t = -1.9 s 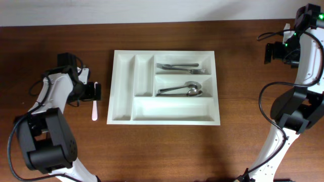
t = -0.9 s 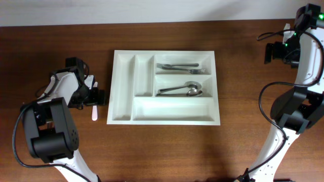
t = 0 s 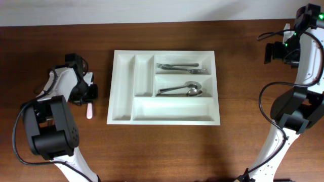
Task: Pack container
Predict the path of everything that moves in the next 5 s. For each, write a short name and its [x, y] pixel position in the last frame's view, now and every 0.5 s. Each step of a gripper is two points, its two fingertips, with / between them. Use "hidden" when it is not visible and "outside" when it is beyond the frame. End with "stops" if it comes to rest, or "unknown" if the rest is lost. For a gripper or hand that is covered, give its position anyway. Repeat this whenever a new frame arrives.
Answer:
pale pink plastic knife: [91, 99] [99, 79] [119, 71] [143, 69] [143, 75] [144, 79] stops
robot's left gripper: [90, 103]/[91, 103] [90, 79]/[92, 79] [124, 79]/[125, 78] [142, 69]/[144, 69] [140, 69]/[146, 68] [114, 65]/[139, 64] [53, 75]/[80, 70] [30, 97]/[58, 94] [42, 118]/[67, 115] [52, 116]/[76, 111] [52, 114]/[75, 111]

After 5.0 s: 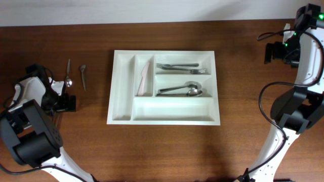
metal tongs: [55, 116] [56, 115] [56, 114] [57, 114] [57, 114] [56, 114] [57, 111] [58, 108] [79, 69] [122, 81] [165, 94]
robot's left gripper: [52, 114]/[75, 111] [47, 116]/[71, 116] [47, 115]/[71, 113] [48, 113]/[71, 112] [49, 113]/[72, 111] [52, 114]/[71, 113] [60, 113]/[64, 113] [59, 109]/[60, 109] [78, 68]/[80, 68] [159, 77]/[160, 78] [182, 88]/[182, 90]

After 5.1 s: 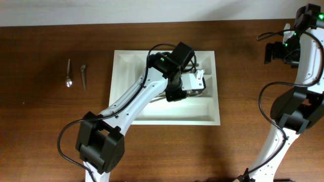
metal tongs: [173, 96] [172, 106] [171, 115] stops
robot's left gripper: [181, 91]/[181, 94] [173, 107]/[174, 111] [173, 100]/[175, 111] [170, 54]/[182, 76] [83, 51]/[110, 54] [76, 65]/[100, 64] [77, 72]/[100, 67] [71, 76]/[93, 69] [70, 75]/[92, 69] [70, 75]/[92, 69] [74, 80]/[95, 74]

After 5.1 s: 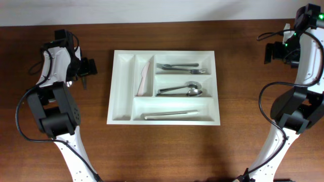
small metal spoon: [84, 77] [84, 77] [84, 77] [84, 77] [84, 77] [85, 75] [97, 71] [111, 76] [116, 75] [122, 80] [126, 84]
robot's left gripper: [74, 80]/[95, 74] [75, 80]/[95, 74] [76, 82]/[96, 76] [82, 78]/[89, 76] [84, 76]/[85, 76] [82, 75]/[82, 75] [91, 76]/[91, 76] [112, 75]/[112, 75] [115, 74]/[115, 74] [126, 75]/[126, 75] [119, 76]/[135, 77]

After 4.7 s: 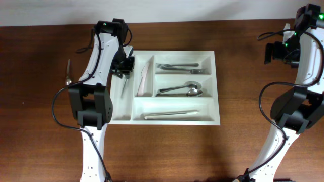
robot's left gripper: [124, 78]/[130, 78] [113, 71]/[133, 72] [61, 63]/[87, 61] [38, 69]/[62, 62] [47, 74]/[70, 68] [49, 70]/[71, 65] [50, 73]/[73, 68] [53, 76]/[75, 71] [55, 78]/[77, 73] [56, 78]/[77, 73] [59, 76]/[76, 72]

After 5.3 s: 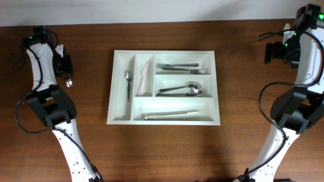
small metal spoon: [67, 74] [66, 73] [66, 69] [80, 61] [106, 56] [109, 71] [112, 82] [117, 86] [123, 90] [126, 92] [126, 92]
robot's left gripper: [63, 75]/[73, 73] [67, 74]/[69, 74] [70, 75]/[70, 75] [77, 57]/[77, 57] [115, 50]/[115, 50] [115, 82]/[115, 82] [119, 83]/[120, 83] [120, 81]/[127, 81] [89, 56]/[115, 57] [58, 90]/[97, 91] [85, 122]/[114, 118]

